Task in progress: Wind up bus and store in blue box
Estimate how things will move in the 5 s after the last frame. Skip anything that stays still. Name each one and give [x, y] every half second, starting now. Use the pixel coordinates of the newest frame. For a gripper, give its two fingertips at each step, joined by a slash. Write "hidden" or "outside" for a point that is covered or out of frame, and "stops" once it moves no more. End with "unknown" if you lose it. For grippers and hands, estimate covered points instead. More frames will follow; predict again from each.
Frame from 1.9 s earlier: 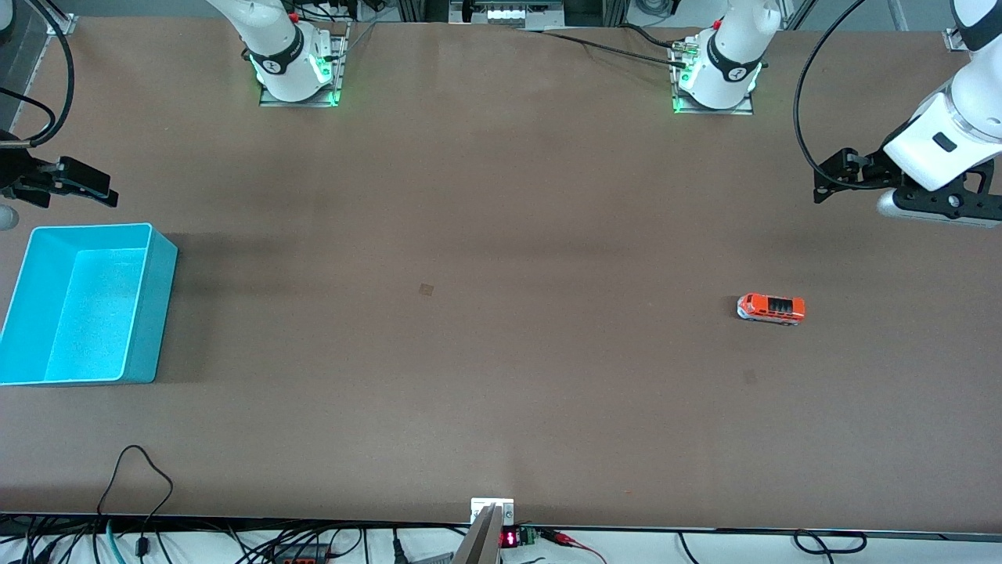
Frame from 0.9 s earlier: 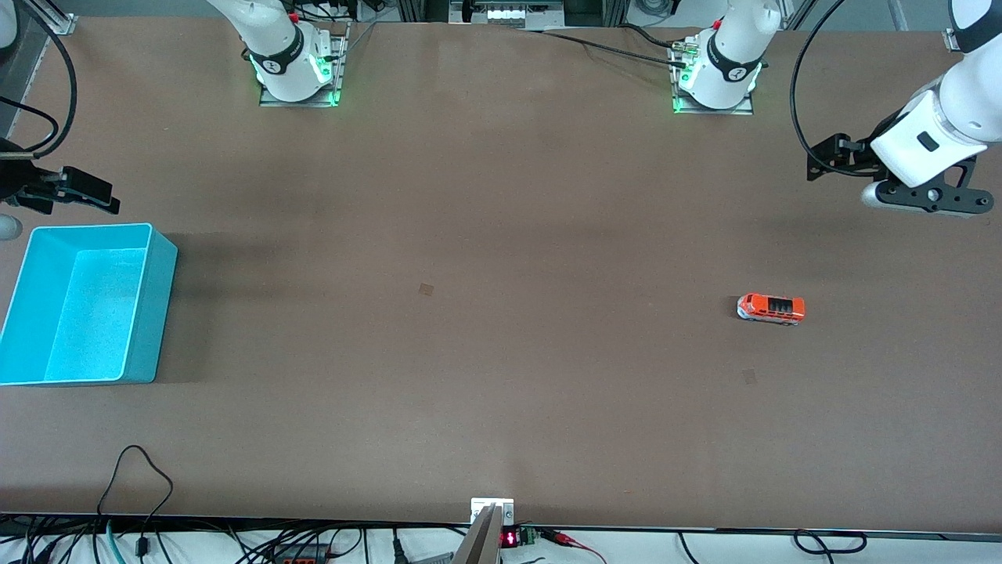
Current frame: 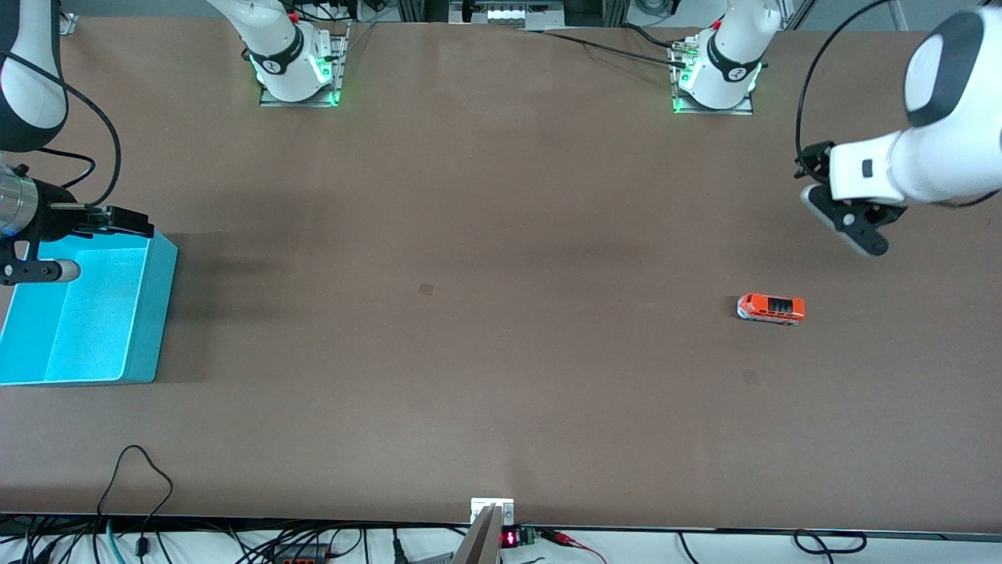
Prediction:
orange toy bus: [770, 309] [770, 309] [770, 309] [770, 309] [770, 309] [773, 309] [789, 310] [813, 310] [838, 309] [828, 307] [739, 302]
robot's left gripper: [800, 175]/[841, 212] [784, 247]/[803, 290] [782, 288]/[789, 329] [776, 288]/[783, 328] [773, 298]/[777, 320] [774, 298]/[777, 320] [799, 297]/[804, 318] [846, 296]/[852, 317] [862, 296]/[869, 317] [866, 288]/[878, 327] [873, 275]/[884, 317]

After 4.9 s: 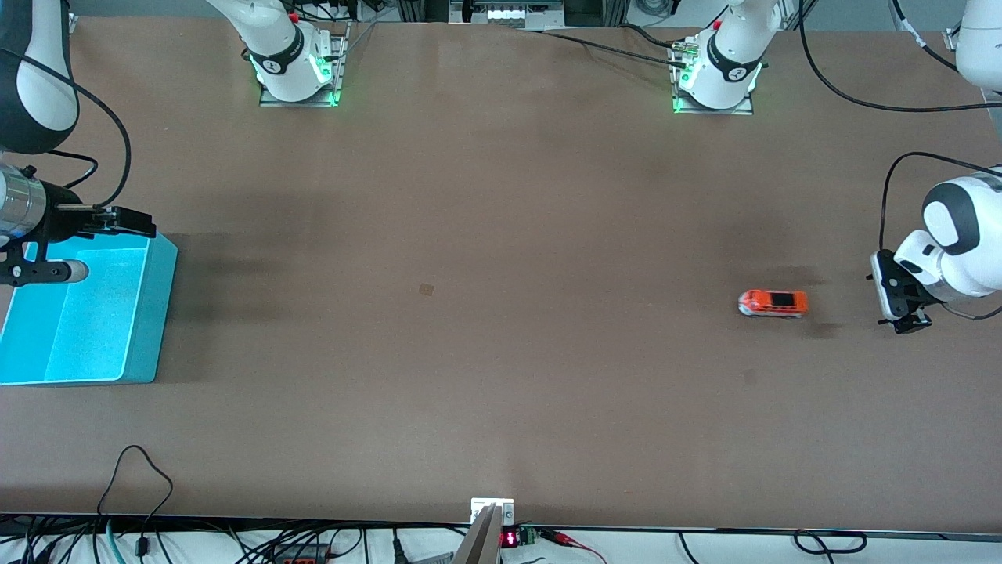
orange toy bus: [773, 304] [625, 297] [465, 289] [292, 282] [199, 279] stops
robot's left gripper: [871, 280]/[882, 320] [882, 258]/[894, 301] [907, 231]/[924, 277] [900, 193]/[935, 231] [856, 172]/[911, 187] [825, 175]/[886, 182] [840, 219]/[901, 222] [846, 208]/[909, 211] stops
robot's right gripper: [94, 232]/[150, 231] [94, 232]/[150, 231] [95, 232]/[151, 231] [99, 235]/[154, 232] [103, 236]/[158, 232] [142, 253]/[189, 230] [156, 266]/[179, 226] [171, 283]/[185, 242] [182, 298]/[192, 259] [195, 302]/[205, 265] [199, 295]/[205, 274]

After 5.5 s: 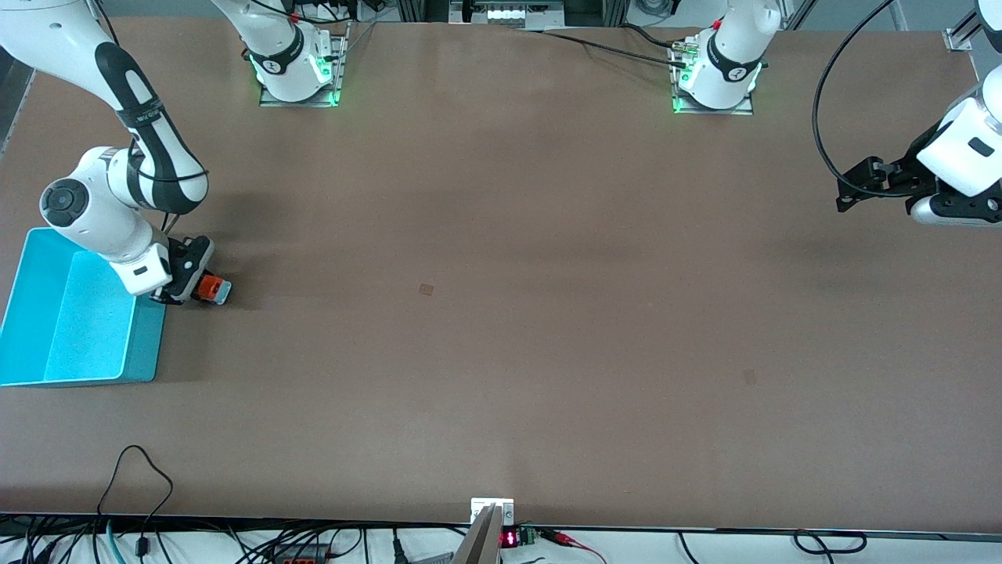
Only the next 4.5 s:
orange toy bus: [199, 285] [146, 283] [94, 281] [85, 284] [94, 292] [98, 293] stops
robot's right gripper: [195, 297]/[206, 277] [160, 306]/[185, 294] [88, 291]/[116, 286] [73, 291]/[100, 289] [83, 300]/[108, 298] [88, 301]/[116, 299] [70, 304]/[114, 301] [12, 300]/[68, 293] [19, 247]/[82, 241] [34, 185]/[102, 182]

